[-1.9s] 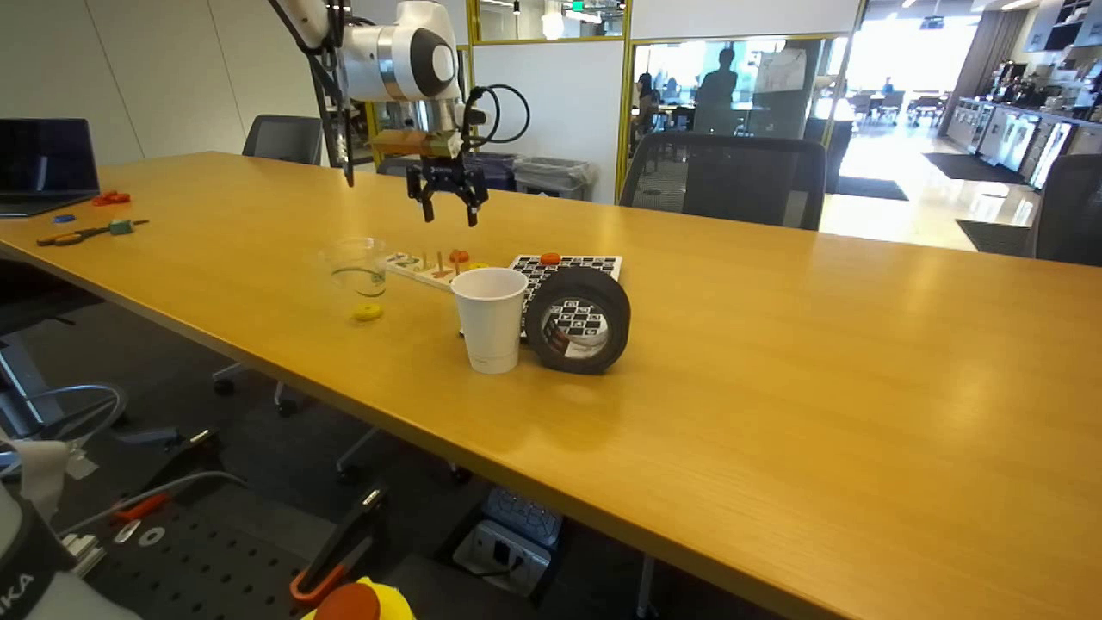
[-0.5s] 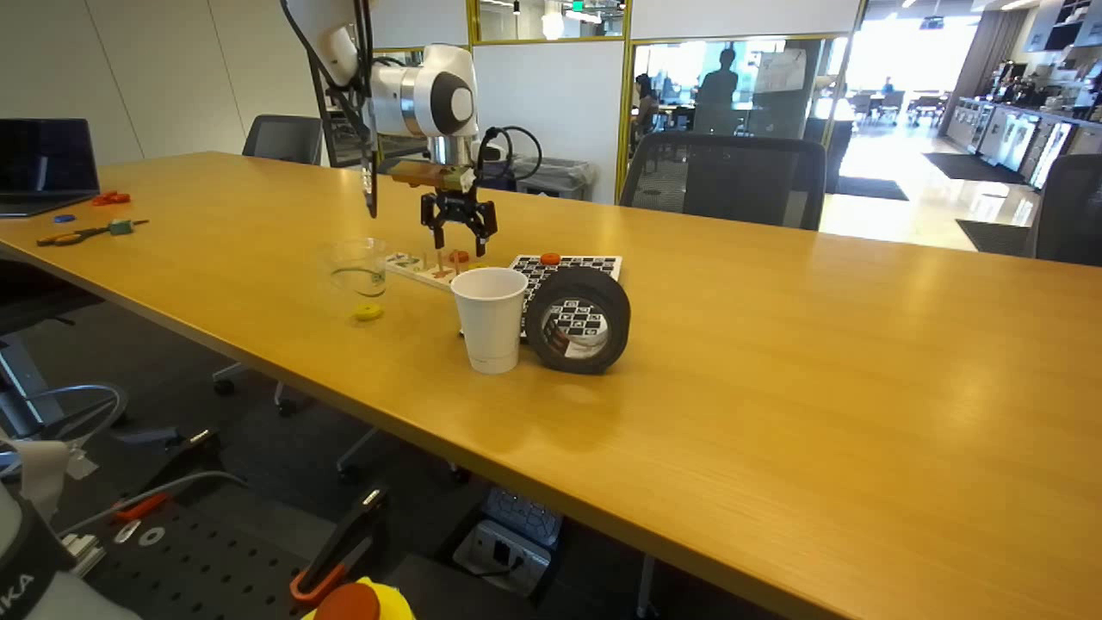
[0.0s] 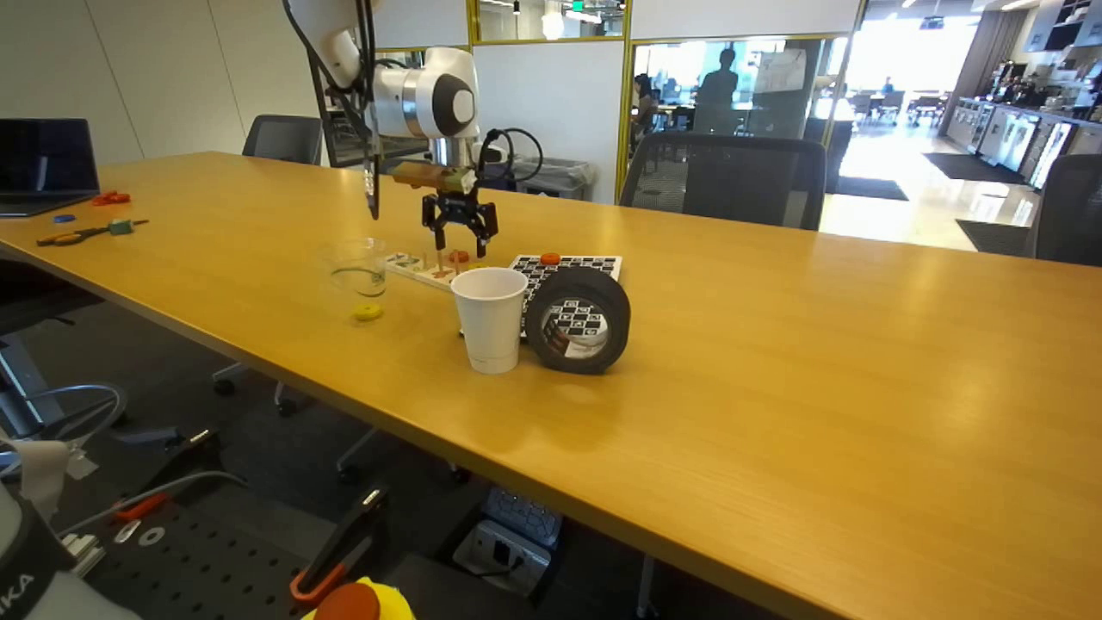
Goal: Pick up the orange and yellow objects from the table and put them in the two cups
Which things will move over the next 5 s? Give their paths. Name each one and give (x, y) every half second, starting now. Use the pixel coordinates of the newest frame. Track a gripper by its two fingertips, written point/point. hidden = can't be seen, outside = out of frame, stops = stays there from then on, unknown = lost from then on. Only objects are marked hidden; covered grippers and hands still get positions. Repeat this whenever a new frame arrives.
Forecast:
orange ring block: (460, 257) (460, 257) (460, 257) (491, 244) (529, 214) (508, 224) (480, 245) (478, 257) hidden hidden hidden
gripper: (481, 256)/(443, 250) (478, 259)/(447, 253) (471, 260)/(454, 257) (504, 247)/(487, 245) (543, 216)/(525, 213) (524, 227)/(504, 224) (499, 250)/(479, 244) (493, 265)/(475, 257) (506, 268)/(474, 253) (518, 234)/(479, 221) (508, 238)/(472, 228)

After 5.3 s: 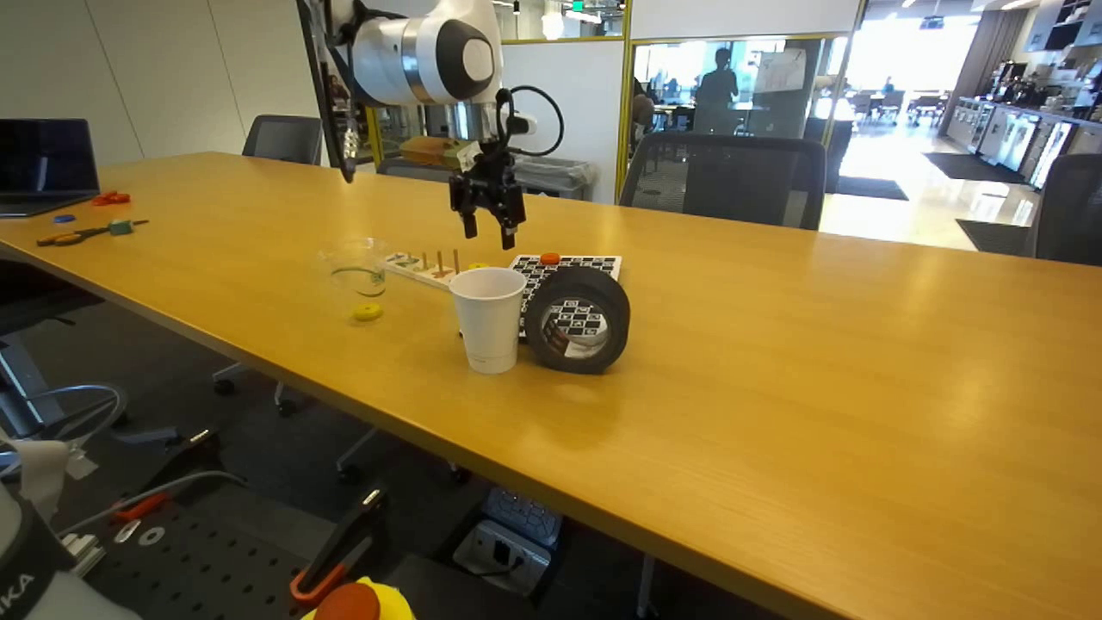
yellow ring block: (475, 267) (475, 267) (475, 267) (475, 267) (475, 267) (475, 267) (475, 267) (473, 261) (468, 244) (447, 225) (362, 216)
gripper: (508, 248)/(473, 238) (502, 259)/(468, 250) (496, 267)/(462, 258) (490, 268)/(455, 258) (488, 271)/(452, 261) (487, 271)/(452, 261) (488, 272)/(452, 262) (482, 274)/(463, 269) (487, 267)/(471, 263) (462, 230)/(444, 227) (374, 218)/(353, 216)

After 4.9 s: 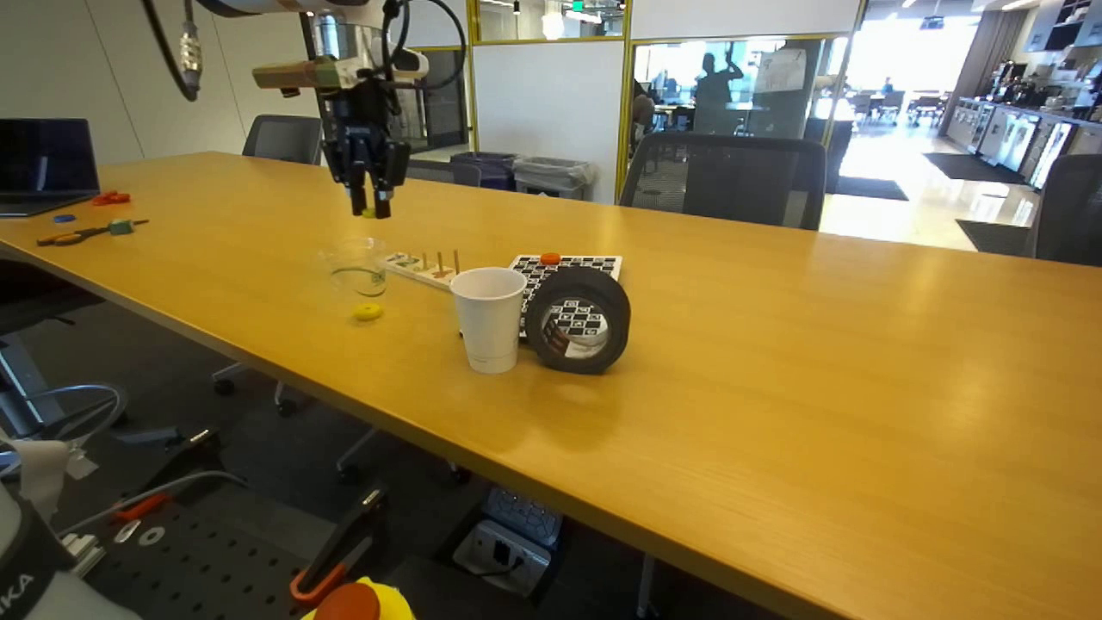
yellow ring block: (370, 214) (307, 230) (319, 233) (339, 258) (358, 311) stops
gripper: (386, 217)/(365, 216) (321, 233)/(300, 232) (333, 239)/(312, 237) (351, 241)/(331, 238) (372, 240)/(329, 234) (418, 218)/(375, 213) (502, 210)/(461, 206) (543, 236)/(505, 230) (553, 250)/(517, 243) (566, 260)/(531, 250) (575, 263)/(539, 253)

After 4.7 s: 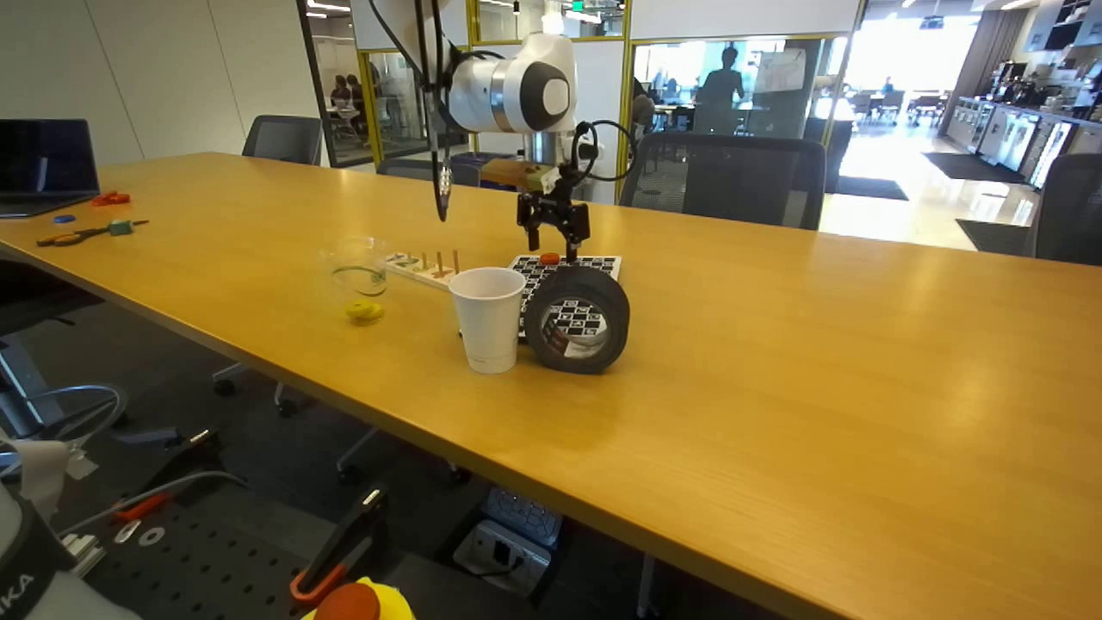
orange ring block: (549, 258) (549, 258) (551, 260) (550, 256) (548, 250) (529, 242) (478, 251) (428, 263) (443, 263) (464, 278) (482, 294)
gripper: (571, 262)/(536, 252) (575, 263)/(539, 253) (572, 265)/(543, 257) (563, 265)/(546, 261) (562, 258)/(545, 254) (546, 246)/(528, 242) (496, 258)/(477, 252) (448, 269)/(431, 261) (463, 264)/(450, 258) (480, 279)/(470, 272) (489, 289)/(477, 278)

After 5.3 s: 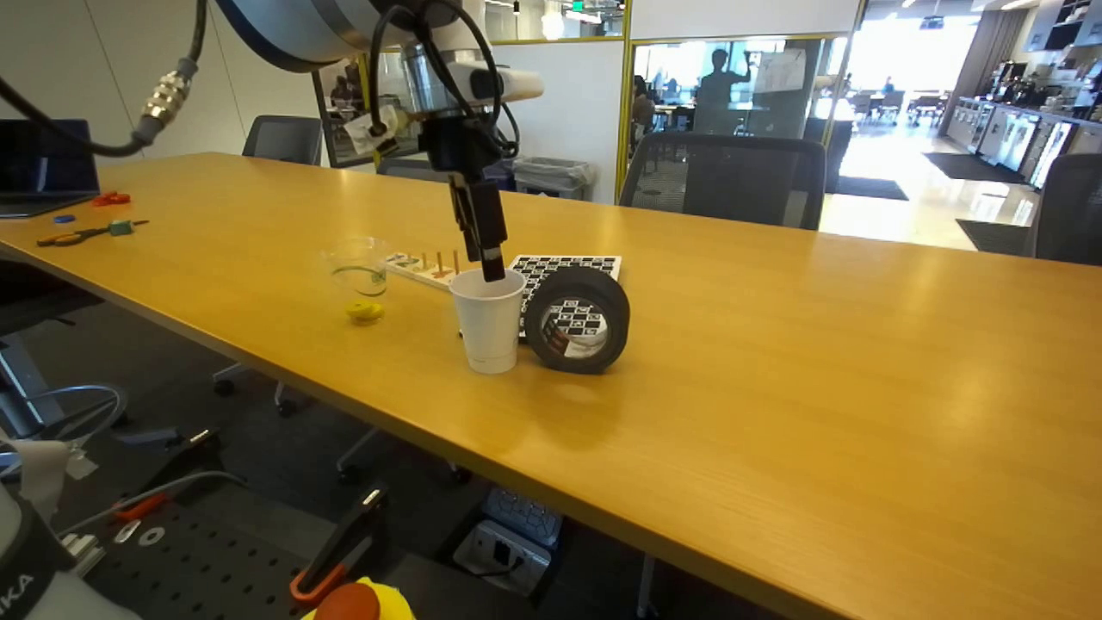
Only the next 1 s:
gripper: (495, 279)/(478, 262) (488, 224)/(453, 219) (424, 138)/(372, 146)

